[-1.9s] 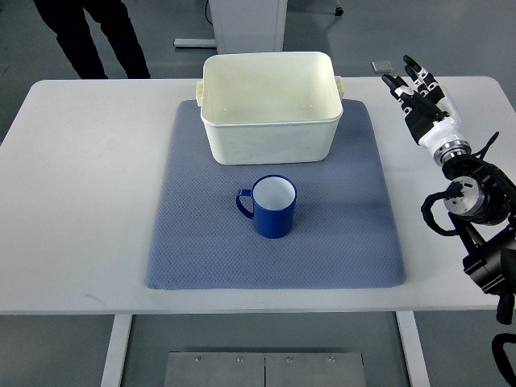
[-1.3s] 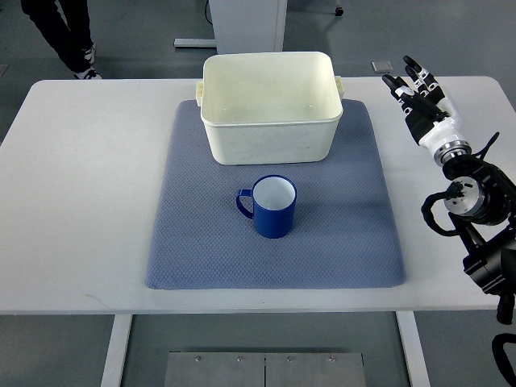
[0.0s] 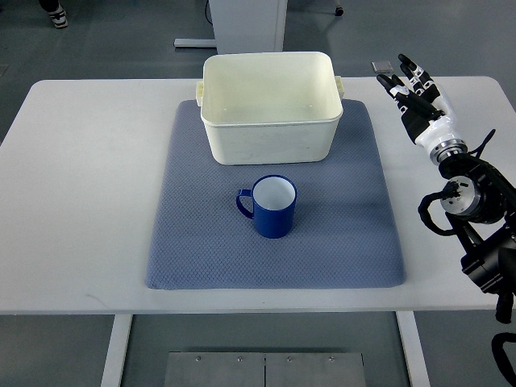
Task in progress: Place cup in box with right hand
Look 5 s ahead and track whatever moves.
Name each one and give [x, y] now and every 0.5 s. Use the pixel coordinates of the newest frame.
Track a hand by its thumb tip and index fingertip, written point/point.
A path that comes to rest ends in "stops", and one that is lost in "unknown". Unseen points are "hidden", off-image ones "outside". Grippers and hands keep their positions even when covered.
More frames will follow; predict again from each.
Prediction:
right robot hand: [378, 77]/[400, 56] [380, 75]/[401, 54] [338, 100]/[349, 63] [296, 126]/[296, 73] [271, 151]/[265, 90] [270, 175]/[263, 117] [269, 196]/[262, 141] [270, 207]/[263, 154] [264, 219]/[257, 166] [259, 220]/[254, 169] [256, 220]/[254, 172]

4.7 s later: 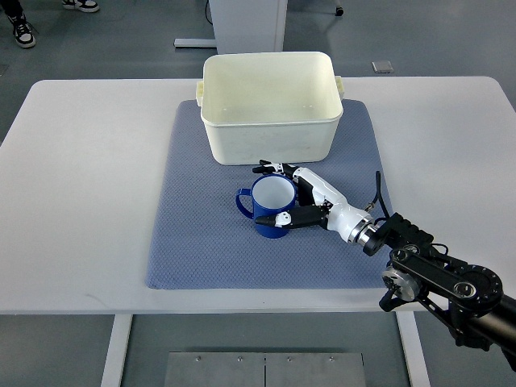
blue mug: [269, 206] [270, 205] [277, 193] [286, 183] [325, 153] [352, 77] [329, 49] [306, 66] [298, 68] [292, 70] [291, 72]
right robot hand: [256, 220]/[253, 170] [256, 219]/[254, 172] [261, 205]/[262, 164] [270, 194]/[270, 154] [309, 167]/[306, 122] [332, 87]/[328, 50] [306, 55]/[309, 24] [283, 71]/[288, 42] [274, 71]/[281, 45] [268, 72]/[275, 47] [268, 74]/[274, 49]

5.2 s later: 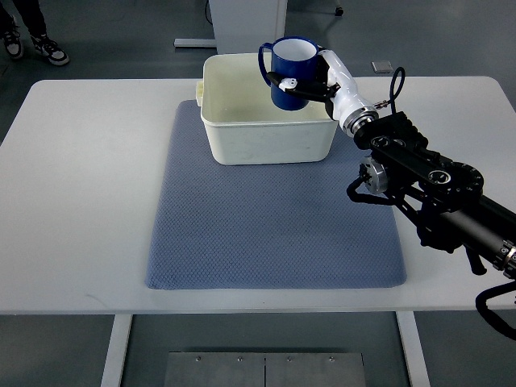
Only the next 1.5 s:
blue mug: [290, 73] [287, 121] stops
right robot hand: [268, 75]/[274, 50] [261, 89]/[280, 44] [286, 77]/[306, 31] [347, 62]/[368, 19]

